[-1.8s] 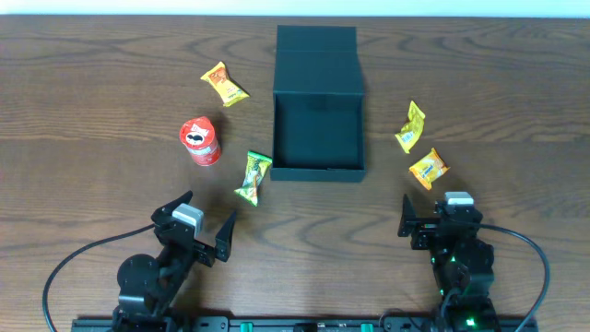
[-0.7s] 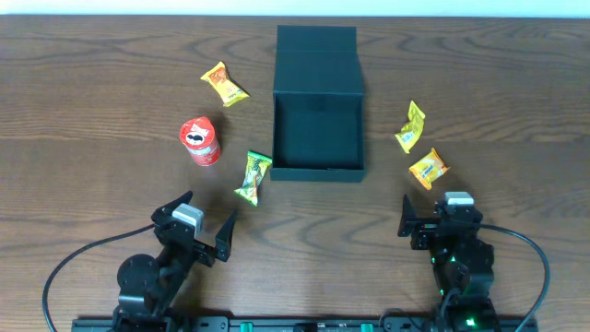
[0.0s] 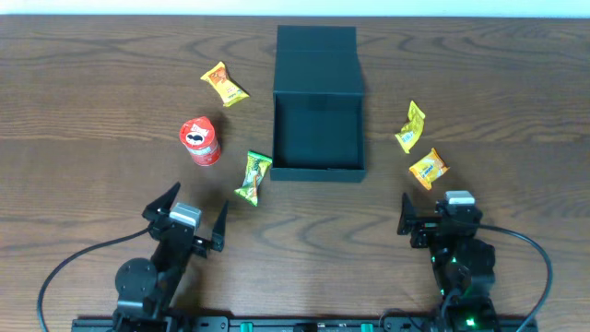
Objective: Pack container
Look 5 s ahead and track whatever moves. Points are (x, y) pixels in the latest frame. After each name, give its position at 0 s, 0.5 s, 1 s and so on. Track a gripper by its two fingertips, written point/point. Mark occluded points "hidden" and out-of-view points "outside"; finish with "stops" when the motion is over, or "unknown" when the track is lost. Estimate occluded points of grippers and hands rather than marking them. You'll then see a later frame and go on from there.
left gripper: (179, 183)/(227, 202) (121, 112)/(196, 142) (149, 97)/(197, 136) (198, 96)/(205, 142) (210, 76)/(216, 107) (211, 51)/(228, 60) (208, 53)/(235, 44) (202, 72)/(240, 47) (199, 89)/(243, 58) (198, 96)/(243, 65) (206, 104)/(251, 73)
right gripper: (405, 193)/(459, 193) (477, 140)/(559, 144) (454, 128)/(509, 142) (408, 125)/(421, 153) (405, 112)/(408, 144) (413, 97)/(414, 131) (413, 94)/(412, 128) (408, 99)/(407, 133) stops

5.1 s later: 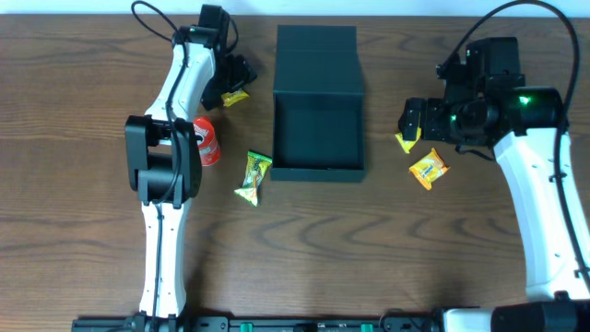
yellow and orange snack bar packet: (225, 84) (225, 84) (222, 89) (220, 89) (219, 84) (246, 80) (296, 96) (324, 111) (316, 129) (335, 124) (349, 127)
left gripper: (208, 106)/(254, 76) (210, 106)/(250, 80) (208, 107)/(242, 89) (210, 101)/(232, 95) (210, 94)/(230, 90) (239, 87)/(258, 88) (286, 101)/(305, 101) (313, 113)/(334, 113) (306, 129)/(326, 127) (325, 129)/(345, 125) (339, 133)/(359, 128)
right gripper: (407, 102)/(405, 136) (407, 104)/(405, 139) (407, 104)/(405, 139) (407, 104)/(405, 139) (407, 103)/(405, 138) (409, 101)/(407, 136) (417, 101)/(414, 136) (442, 107)/(438, 142) (452, 104)/(447, 139) stops

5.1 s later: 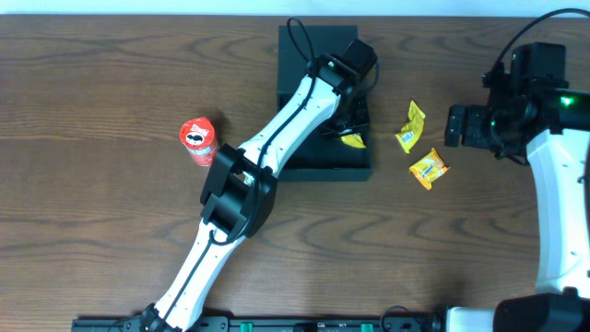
left gripper: (341, 134)/(361, 129) (332, 137)/(366, 128) (325, 135)/(351, 131) (327, 136)/(351, 132) (331, 136)/(355, 131) (332, 135)/(355, 130) (333, 136)/(356, 132) (334, 139)/(357, 136) (320, 124)/(346, 121) (286, 87)/(318, 86) (234, 108)/(271, 108)

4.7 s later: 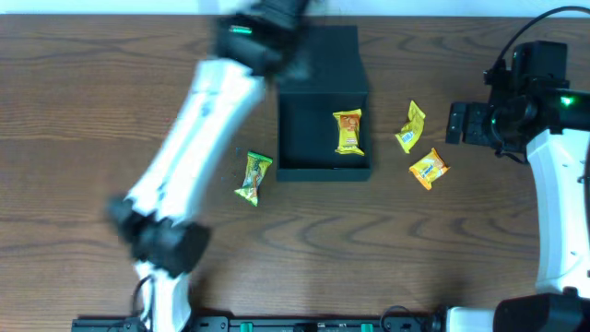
left gripper: (272, 72)/(306, 72) (209, 133)/(248, 131) (147, 193)/(190, 191) (108, 231)/(152, 228) (153, 187)/(191, 184) (160, 172)/(211, 166) (169, 156)/(216, 153) (176, 142)/(220, 141) (177, 134)/(221, 133) (180, 140)/(224, 141) (185, 146)/(226, 153)

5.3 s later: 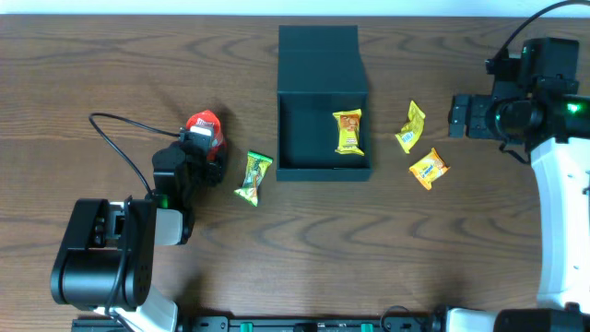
red Pringles can: (206, 136) (207, 135) (212, 137) (228, 140) (286, 144) (305, 144) (305, 145) (300, 151) stops
left gripper: (187, 142)/(223, 149) (188, 142)/(224, 149) (194, 146)/(230, 152) (211, 148)/(245, 156) (268, 146)/(300, 159) (291, 138)/(324, 149) (291, 140)/(323, 146) (284, 149)/(317, 152) (279, 156)/(319, 158) (275, 156)/(322, 158) (283, 135)/(326, 141)

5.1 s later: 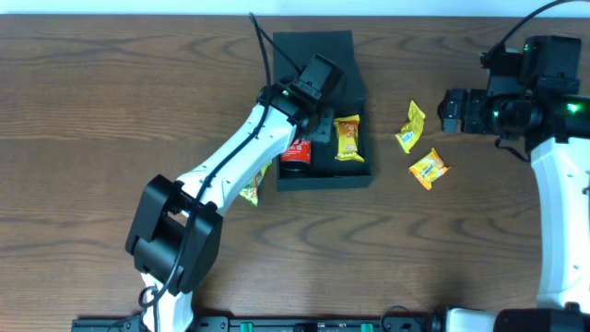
left gripper: (284, 131)/(326, 137) (280, 147)/(317, 150) (280, 152)/(318, 155) (279, 159)/(319, 161) (288, 142)/(325, 147) (290, 120)/(319, 125) (286, 121)/(310, 123) (287, 124)/(310, 126) (275, 124)/(300, 126) (243, 117)/(274, 120) (211, 111)/(248, 114)

